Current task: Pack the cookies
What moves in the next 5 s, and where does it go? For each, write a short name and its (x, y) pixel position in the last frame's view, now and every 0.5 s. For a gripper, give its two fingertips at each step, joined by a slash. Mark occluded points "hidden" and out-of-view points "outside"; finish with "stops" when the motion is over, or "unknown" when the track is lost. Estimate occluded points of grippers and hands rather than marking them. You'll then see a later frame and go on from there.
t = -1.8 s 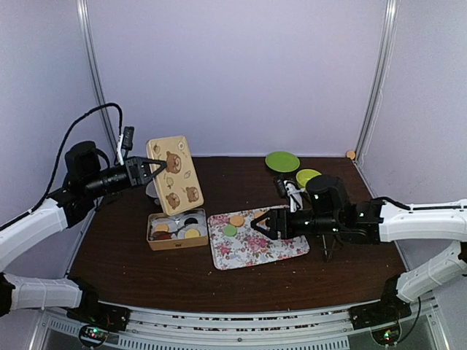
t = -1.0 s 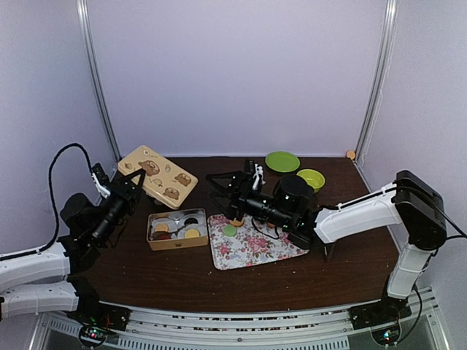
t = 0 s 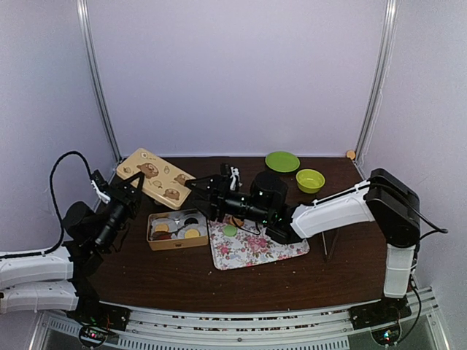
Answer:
tan tin lid with bear prints: (155, 179) (160, 178) (171, 186) (186, 202) (195, 213) (190, 214) (185, 215) (185, 219) (187, 217) stops
robot's left gripper: (142, 175)/(142, 174) (143, 174)/(143, 173) (147, 182)/(144, 172) (128, 193)/(143, 184) (154, 215)/(167, 208) (151, 217)/(163, 209) (147, 224)/(163, 216) stops
robot's right gripper: (186, 184)/(188, 198) (184, 186)/(186, 199) (189, 190)/(189, 192) (215, 194)/(216, 196) (218, 219)/(219, 220) (210, 211)/(211, 212) (206, 212)/(207, 213) (205, 216)/(206, 217) (207, 212)/(209, 215) (210, 214)/(214, 218) (214, 215)/(219, 219)

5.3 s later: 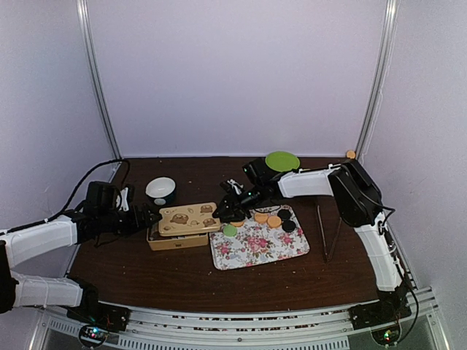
tan tin lid with bear prints: (189, 219) (186, 219) (184, 222) (183, 222) (182, 223) stops
robot's left gripper: (144, 224)/(161, 216) (145, 225)/(162, 217) (146, 227)/(163, 219) (147, 229)/(162, 221) (147, 226)/(163, 219) (144, 228)/(161, 222) (146, 233)/(163, 226) (145, 231)/(162, 225) (144, 231)/(163, 223) stops
robot's right gripper: (215, 215)/(219, 219) (212, 217)/(216, 220) (211, 222)/(215, 224) (211, 226)/(215, 228) (209, 225)/(213, 226) (206, 223)/(210, 225) (203, 224)/(207, 226) (207, 214)/(216, 218) (208, 211)/(217, 216) (203, 218)/(211, 222) (198, 221)/(205, 224)

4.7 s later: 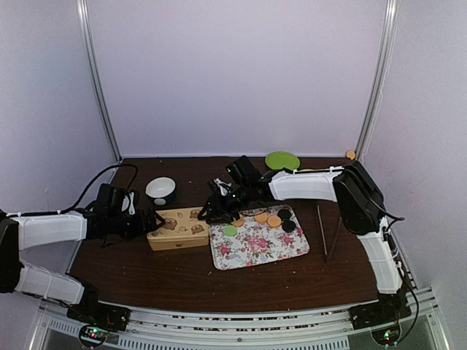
robot's left gripper: (145, 229)/(164, 222) (147, 230)/(164, 222) (147, 230)/(164, 222) (146, 228)/(163, 220) (146, 229)/(164, 221) (148, 232)/(161, 226) (147, 229)/(155, 225) (149, 227)/(154, 224) (143, 233)/(155, 227) (135, 226)/(152, 219) (140, 223)/(155, 216)
robot's right gripper: (199, 218)/(207, 221) (197, 221)/(205, 224) (198, 218)/(207, 221) (205, 214)/(215, 217) (199, 220)/(208, 222) (198, 225)/(207, 227) (198, 227)/(207, 229) (199, 228)/(208, 230) (199, 231)/(209, 233) (199, 230)/(210, 232) (199, 226)/(210, 228)

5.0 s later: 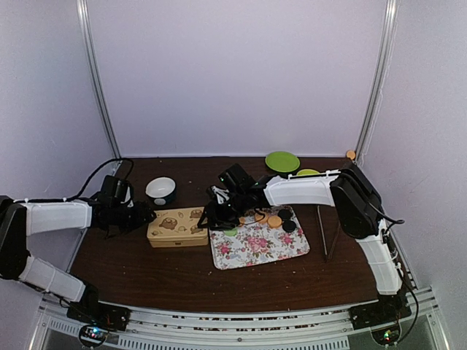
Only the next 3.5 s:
robot's left gripper: (140, 223)/(155, 215) (145, 220)/(159, 212) (149, 218)/(161, 211) (152, 216)/(163, 210) (154, 214)/(162, 209) (145, 222)/(158, 215) (143, 228)/(157, 220) (120, 188)/(140, 180)
robot's right gripper: (199, 226)/(210, 228) (200, 216)/(211, 219) (203, 215)/(210, 218) (204, 215)/(208, 217) (204, 216)/(208, 218) (204, 214)/(213, 218) (200, 224)/(210, 228) (217, 187)/(232, 188)

